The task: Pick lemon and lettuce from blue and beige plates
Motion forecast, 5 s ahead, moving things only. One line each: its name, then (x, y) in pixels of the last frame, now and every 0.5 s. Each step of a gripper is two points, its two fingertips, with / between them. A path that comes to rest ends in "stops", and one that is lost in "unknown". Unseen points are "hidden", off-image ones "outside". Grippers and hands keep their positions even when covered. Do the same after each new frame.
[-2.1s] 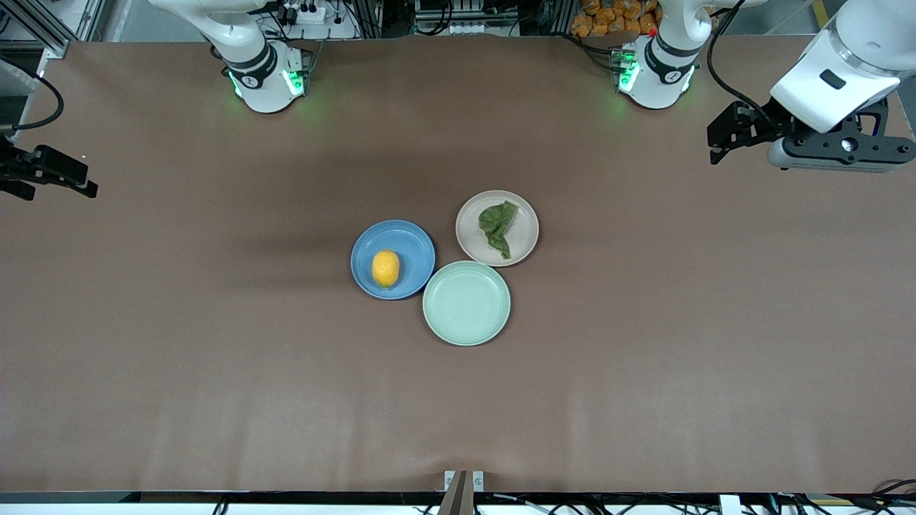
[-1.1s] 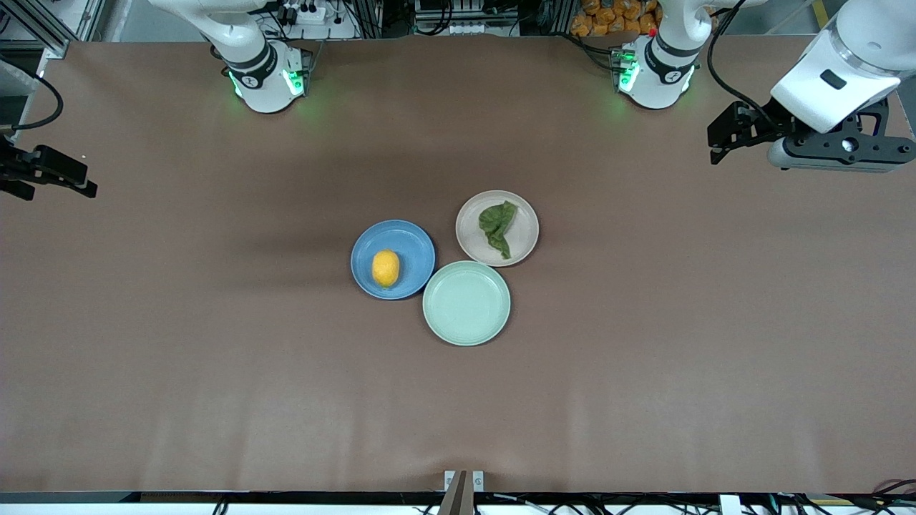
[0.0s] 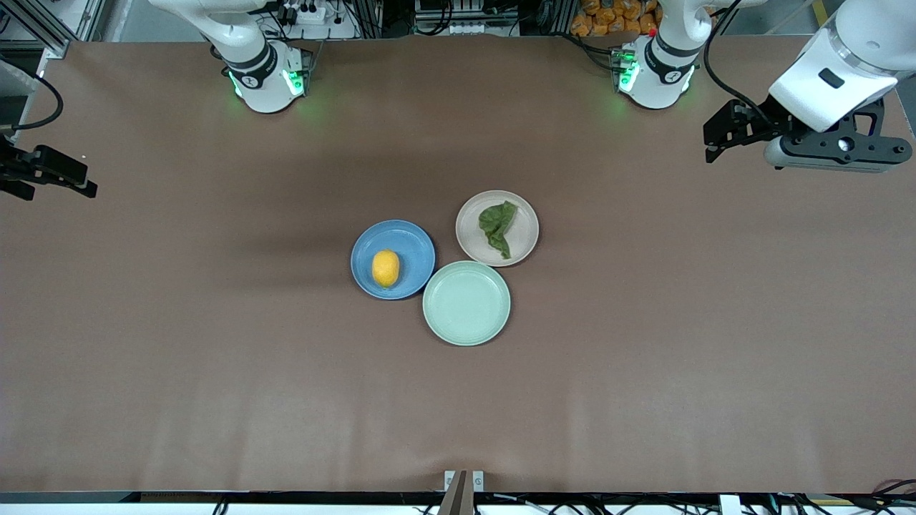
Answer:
robot's left gripper: (710, 158)/(773, 164) (711, 160)/(773, 165) (713, 161)/(775, 166) (713, 161)/(775, 166) (713, 161)/(776, 166) (712, 162)/(774, 166) (696, 165)/(756, 172) (613, 191)/(663, 199) (533, 203)/(579, 210) (489, 216)/(532, 224) (469, 228)/(506, 236)
robot's right gripper: (36, 195)/(93, 192) (36, 195)/(93, 192) (36, 195)/(93, 192) (36, 195)/(93, 192) (36, 195)/(93, 192) (36, 195)/(93, 192) (36, 195)/(93, 192) (37, 195)/(94, 192) (49, 190)/(105, 186) (86, 200)/(140, 196) (135, 217)/(186, 218)

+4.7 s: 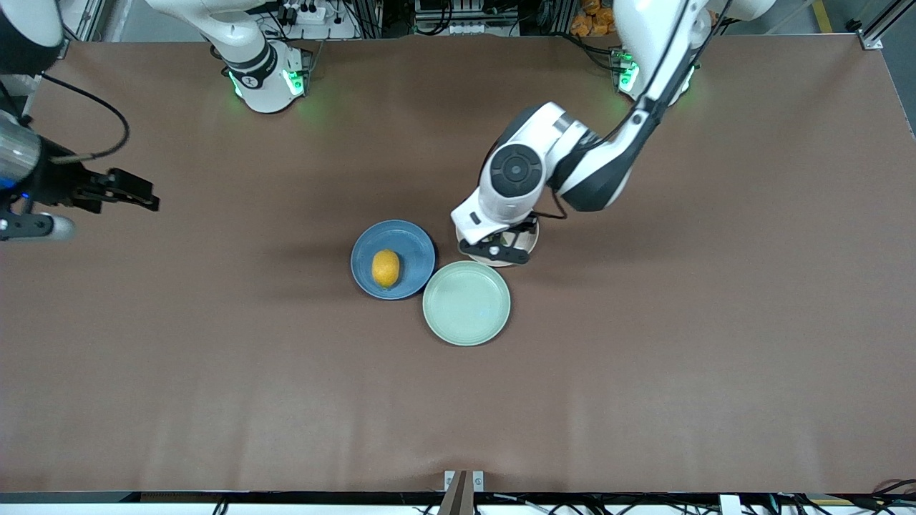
green lettuce leaf: hidden (497, 226) (497, 226) (497, 226) (497, 226) (505, 231) (529, 247) (554, 263) (600, 279) (635, 292) (643, 300)
robot's left gripper: (474, 220)/(515, 228) (473, 229)/(510, 238) (477, 223)/(512, 233) (478, 223)/(512, 233) (486, 226)/(503, 231) (491, 231)/(492, 232) (493, 239)/(495, 239) (524, 255)/(526, 255) (595, 290)/(597, 290) (642, 309)/(644, 309) (641, 309)/(649, 311)
robot's right gripper: (104, 207)/(157, 205) (153, 221)/(203, 223) (214, 237)/(260, 245) (257, 246)/(300, 258) (295, 253)/(335, 266) (327, 260)/(366, 273) (349, 261)/(385, 273) (363, 258)/(398, 270) (374, 257)/(408, 269) stops

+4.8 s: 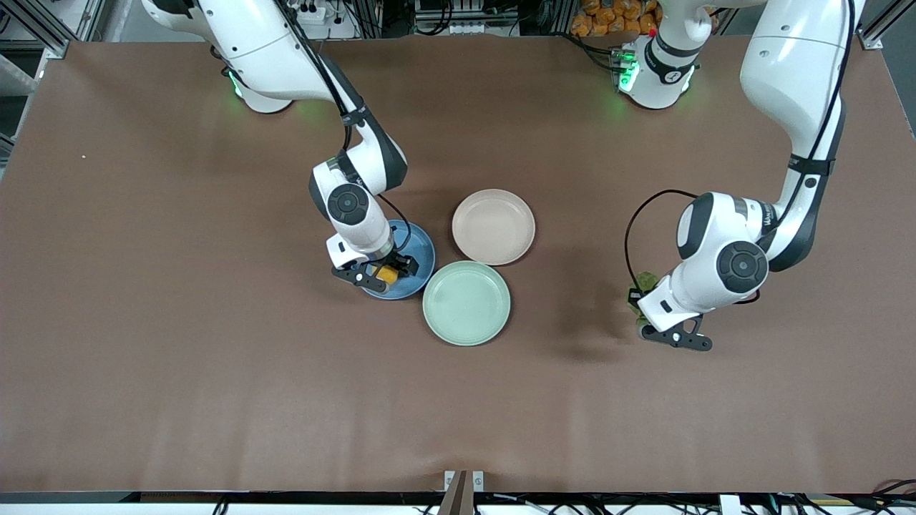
yellow lemon: (385, 267) (379, 271) (373, 274) (357, 277) (302, 280) (242, 278) (185, 273) (179, 262) (201, 262) (214, 270) (220, 280)
green lettuce leaf: (646, 298) (641, 302) (636, 307) stops
robot's left gripper: (644, 309)/(645, 310) (635, 307)/(659, 312) (628, 304)/(669, 314) (626, 298)/(666, 305) (653, 273)/(696, 277) (662, 247)/(707, 250) (671, 247)/(720, 251) (698, 218)/(754, 223) (722, 182)/(784, 186) (723, 182)/(784, 186) (727, 179)/(790, 182)
robot's right gripper: (375, 261)/(407, 273) (379, 264)/(404, 273) (378, 264)/(399, 271) (354, 266)/(377, 274) (299, 273)/(324, 279) (237, 272)/(265, 275) (180, 267)/(208, 266) (178, 255)/(205, 254) (199, 258)/(224, 257) (210, 268)/(233, 267) (216, 281)/(239, 280)

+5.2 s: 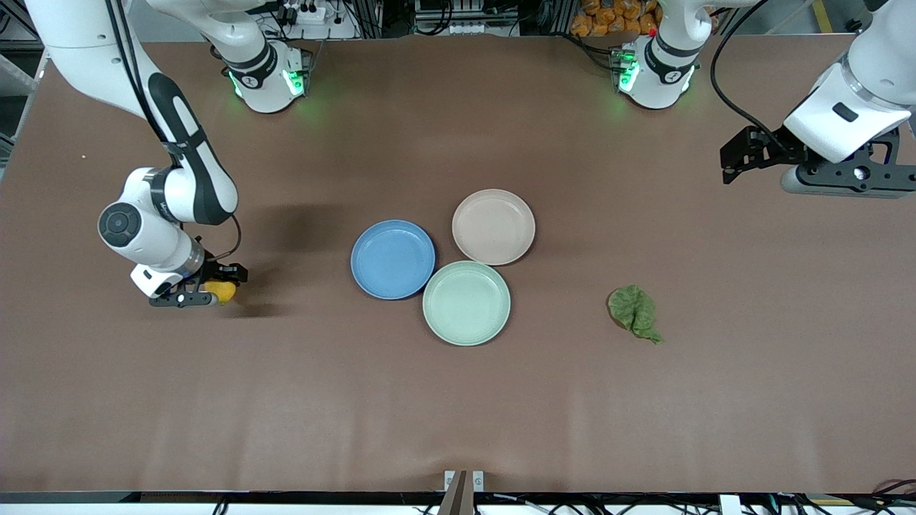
robot's right gripper: (215, 284)/(238, 283) (219, 288)/(241, 287) (214, 290)/(246, 289) (205, 290)/(242, 288) (191, 285)/(230, 284) (148, 270)/(191, 267) (98, 237)/(147, 232) (68, 201)/(122, 195) (61, 189)/(116, 186) (44, 203)/(104, 201) (43, 203)/(104, 201)

